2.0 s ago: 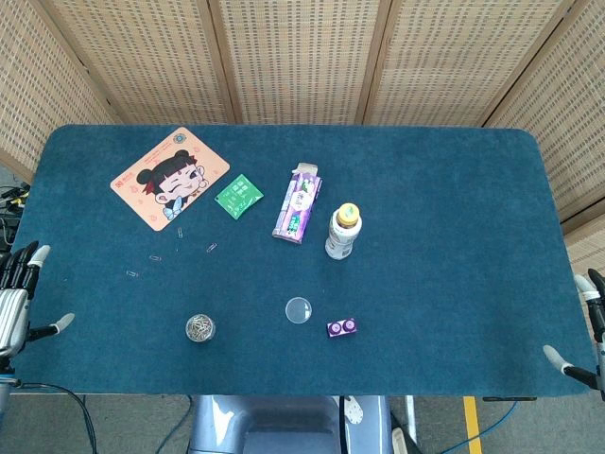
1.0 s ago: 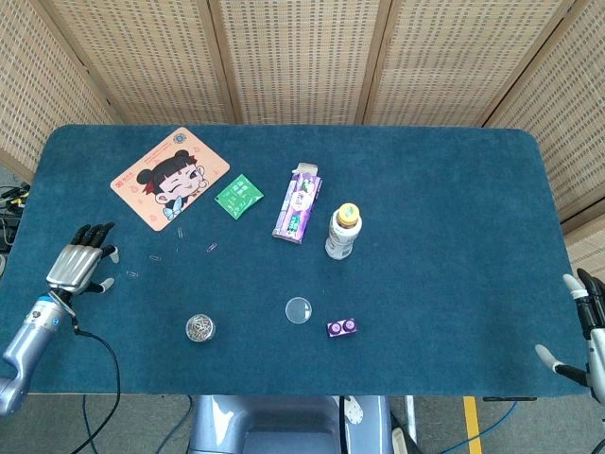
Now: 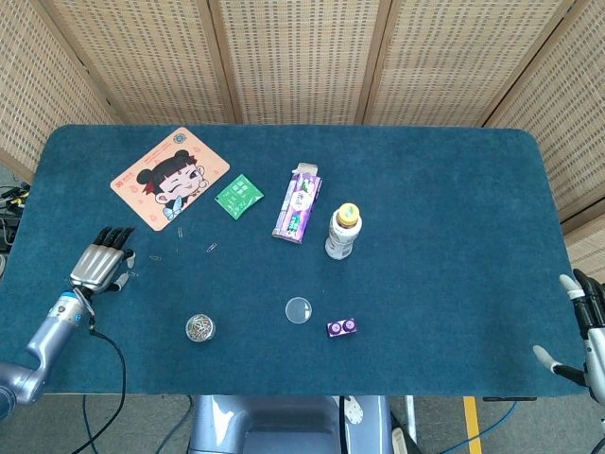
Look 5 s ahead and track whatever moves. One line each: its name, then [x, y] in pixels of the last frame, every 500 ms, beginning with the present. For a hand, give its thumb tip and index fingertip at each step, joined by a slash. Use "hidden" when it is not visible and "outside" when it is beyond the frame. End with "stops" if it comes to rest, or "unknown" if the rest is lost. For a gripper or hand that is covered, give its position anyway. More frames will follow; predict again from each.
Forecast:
silver paper clip: [132, 273] [132, 273] [132, 273] [133, 274] [139, 274] [161, 281] [184, 317] [191, 329] [197, 328] stops
left robot hand: [127, 275]/[130, 266] [128, 277]/[131, 269] [129, 277]/[132, 271] [131, 277]/[133, 272] [137, 276]/[137, 272] [160, 282]/[160, 278] [182, 318]/[184, 313] [188, 330]/[190, 325] [190, 335]/[201, 317] [184, 325]/[199, 299] [155, 287]/[161, 266]
right robot hand: [534, 347]/[561, 275] [532, 348]/[559, 276] [532, 348]/[558, 276] [532, 348]/[558, 276] [534, 348]/[561, 276] [538, 348]/[567, 276] [541, 349]/[572, 276] stops

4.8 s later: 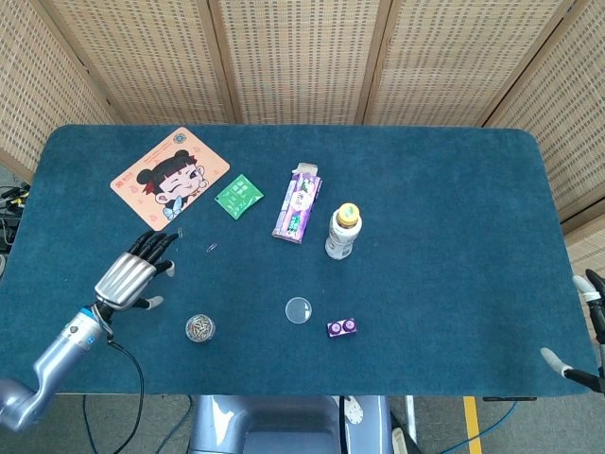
silver paper clip: hidden [155, 258] [155, 258] [155, 258] [155, 258] [155, 258] [155, 258] [156, 258] [162, 257] [190, 300] [195, 321]
left robot hand: [162, 299]/[171, 274] [141, 265]/[141, 251] [147, 261]/[147, 251] [148, 260]/[149, 252] [150, 260]/[151, 254] [154, 261]/[155, 256] [155, 261]/[156, 256] [156, 260]/[157, 256] [161, 258]/[162, 254] [188, 300]/[191, 297] [193, 321]/[196, 317]

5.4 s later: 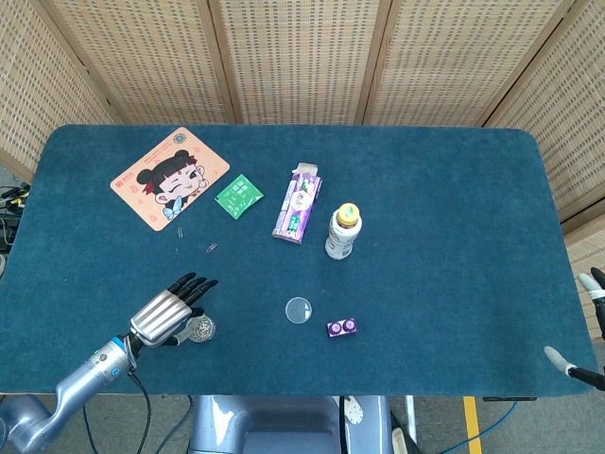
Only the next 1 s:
left robot hand: [191, 330]/[194, 325] [188, 324]/[196, 314] [143, 319]/[143, 275]

